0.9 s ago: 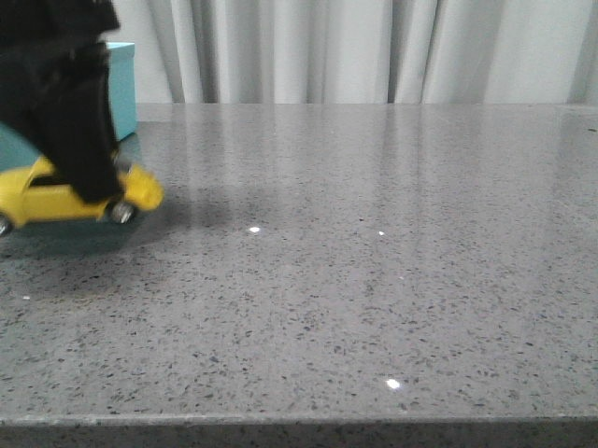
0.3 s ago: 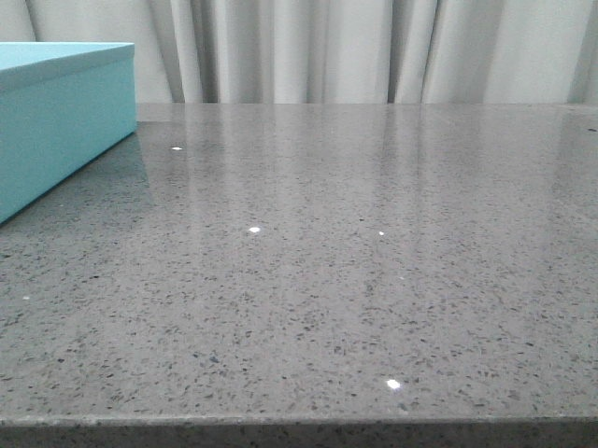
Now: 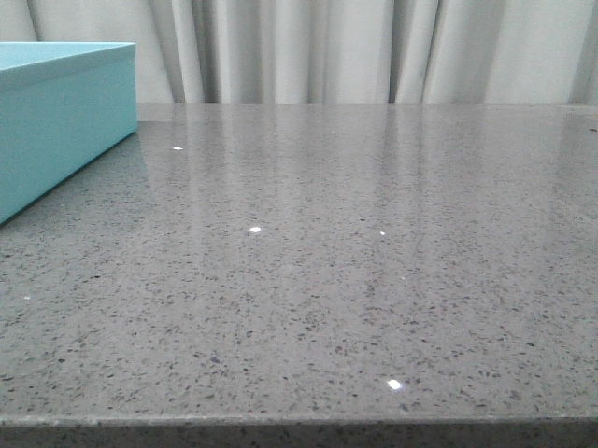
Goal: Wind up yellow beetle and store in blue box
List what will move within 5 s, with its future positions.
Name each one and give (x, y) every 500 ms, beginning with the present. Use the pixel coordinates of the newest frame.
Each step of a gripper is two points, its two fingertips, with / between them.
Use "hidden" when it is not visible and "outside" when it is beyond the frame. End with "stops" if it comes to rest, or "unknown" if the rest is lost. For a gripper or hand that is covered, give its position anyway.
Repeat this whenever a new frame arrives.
black gripper: outside (2, 117)/(0, 117) (7, 117)/(0, 117) (9, 30)/(0, 30) outside outside outside outside outside outside outside

